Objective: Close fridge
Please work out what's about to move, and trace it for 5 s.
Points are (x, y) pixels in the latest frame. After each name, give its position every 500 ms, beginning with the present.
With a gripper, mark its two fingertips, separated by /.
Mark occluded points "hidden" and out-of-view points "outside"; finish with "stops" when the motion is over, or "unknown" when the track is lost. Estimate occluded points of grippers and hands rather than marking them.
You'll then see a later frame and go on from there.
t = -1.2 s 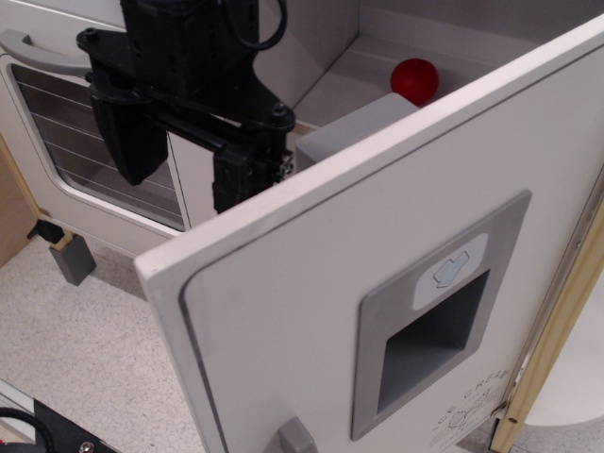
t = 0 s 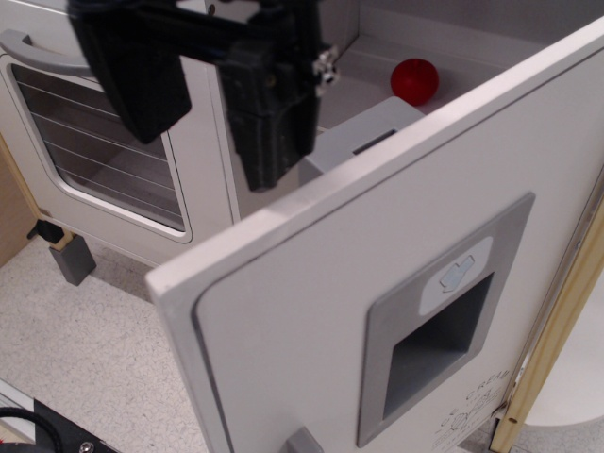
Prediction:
white toy fridge door: (395, 288) (397, 290) (386, 277) (363, 246) (342, 213) (337, 202) (337, 200) (337, 200) (337, 200) (357, 190) (385, 176)
black robot gripper: (146, 141)/(261, 189) (161, 175)/(276, 243) (184, 183)/(297, 253) (195, 126)/(304, 182) (210, 64)/(312, 109) (209, 21)/(315, 58) (191, 71)/(302, 118) (181, 152)/(294, 212) (188, 236)/(285, 284) (210, 188)/(299, 214) (240, 134)/(327, 142)

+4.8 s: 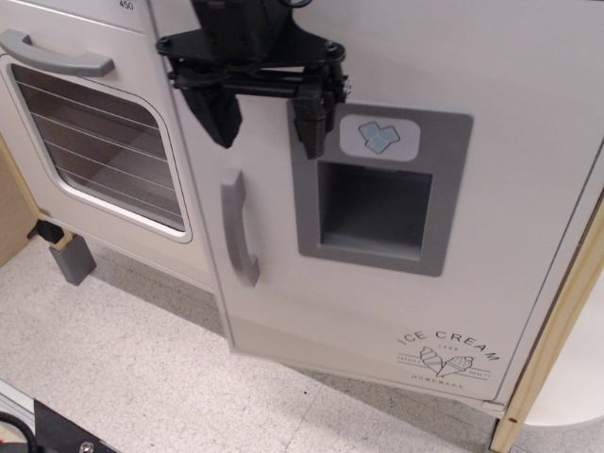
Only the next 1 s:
white toy fridge door: (377, 179) (396, 171) (399, 170)
black robot gripper: (226, 146)/(314, 158) (261, 115)/(347, 119) (266, 112)/(350, 113)

